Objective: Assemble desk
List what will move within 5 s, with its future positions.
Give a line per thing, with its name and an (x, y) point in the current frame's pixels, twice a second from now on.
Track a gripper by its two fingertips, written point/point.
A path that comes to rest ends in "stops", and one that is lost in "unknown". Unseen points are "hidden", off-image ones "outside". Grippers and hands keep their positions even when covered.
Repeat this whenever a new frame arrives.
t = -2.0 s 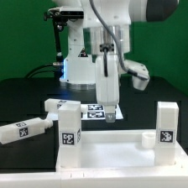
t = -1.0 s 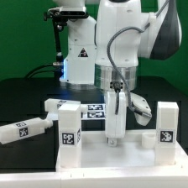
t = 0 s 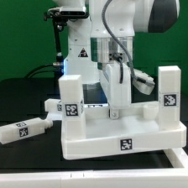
white desk top with attached legs: (122, 124) (129, 131) (136, 127) (143, 124) (124, 125) (104, 123) (93, 122) (100, 132) (110, 140) (116, 143) (116, 144)
gripper: (113, 116)/(114, 117) (102, 121)/(104, 121) (97, 120)/(99, 120) (91, 126)/(93, 126) (91, 133)/(92, 133) (88, 134)/(89, 134) (90, 140)/(90, 139) (106, 156)/(106, 156) (105, 158)/(105, 157) (115, 163)/(115, 162) (114, 165)/(114, 164)

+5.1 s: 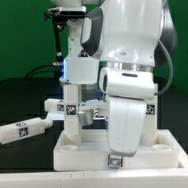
gripper: (114, 165)/(114, 164) (111, 150)/(110, 140) (102, 142)/(113, 133) (67, 96)/(94, 93) (51, 90)/(90, 88) (19, 78)/(62, 78) (4, 91)/(35, 91) (9, 101)/(32, 103) (12, 113)/(31, 118) outside/(13, 118) outside/(5, 123)

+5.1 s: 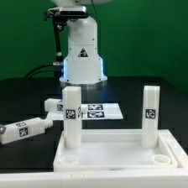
white desk leg: (23, 130) (23, 130) (24, 130) (22, 125) (12, 110) (16, 113) (41, 103) (86, 98) (125, 100) (146, 101) (163, 103)
gripper: outside/(2, 129) outside/(7, 137) outside/(8, 137) outside/(5, 133) outside outside/(3, 82) (3, 83)/(14, 83) (64, 71)/(81, 70) (113, 69)/(133, 69) (136, 71)/(155, 71) (153, 71)/(172, 72)

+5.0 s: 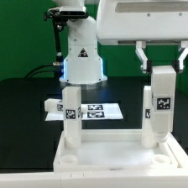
white desk leg: (163, 103) (170, 115) (167, 122) (166, 128) (169, 130) (168, 131) (167, 131) (167, 131) (166, 130) (165, 130) (163, 131)
gripper: (153, 71)/(172, 72) (159, 86)/(177, 86) (155, 91)/(173, 92) (159, 102)/(176, 102) (163, 102)/(180, 102) (146, 103)/(186, 104) (147, 104)/outside (146, 106)/(186, 109) (157, 106)/(175, 109) (170, 106)/(180, 110) (174, 106)/(184, 109)

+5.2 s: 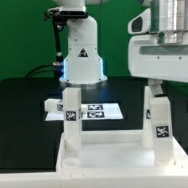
white desk leg: (162, 131) (162, 131) (162, 131) (164, 131) (166, 131) (166, 132) (166, 132) (166, 132) (165, 132) (165, 132) (166, 133)
gripper: (163, 105)/outside (154, 106)/outside (149, 108)/(183, 109) (157, 108)/(174, 110) (161, 107)/(169, 111) (163, 107)/(170, 112) (150, 108)/(183, 112) (145, 110)/(186, 110) (156, 110)/(173, 111) (158, 110)/(166, 114) (163, 109)/(167, 115)

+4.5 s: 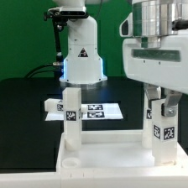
gripper: (158, 110)/(166, 114) (163, 109)/(167, 115) (157, 110)/outside (152, 111)/outside (160, 112)/(178, 113) (163, 111)/(166, 115) (157, 107)/(172, 114) (154, 108)/(186, 112) (150, 112)/(184, 113) (156, 112)/(172, 114) (160, 109)/(164, 114)

